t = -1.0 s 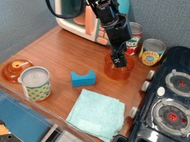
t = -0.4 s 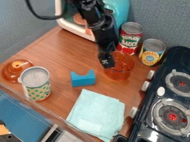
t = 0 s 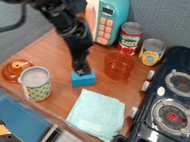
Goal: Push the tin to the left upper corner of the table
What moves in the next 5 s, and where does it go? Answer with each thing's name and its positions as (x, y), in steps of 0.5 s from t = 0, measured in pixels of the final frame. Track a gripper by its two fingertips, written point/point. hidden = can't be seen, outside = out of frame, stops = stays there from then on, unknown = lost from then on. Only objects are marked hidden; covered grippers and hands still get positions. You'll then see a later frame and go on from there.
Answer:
green polka-dot tin: (36, 84) (36, 84) (36, 84) (36, 84) (36, 83) (41, 79) (47, 66) (50, 52) (46, 41) (45, 37) (45, 37)
black robot gripper: (84, 75)/(80, 64) (68, 84)/(57, 73) (51, 93)/(34, 83) (39, 101)/(16, 91) (39, 105)/(16, 96) (43, 97)/(21, 89) (50, 78)/(29, 72) (55, 59)/(35, 55) (52, 46)/(32, 43) (52, 37)/(32, 34) (52, 33)/(32, 30)

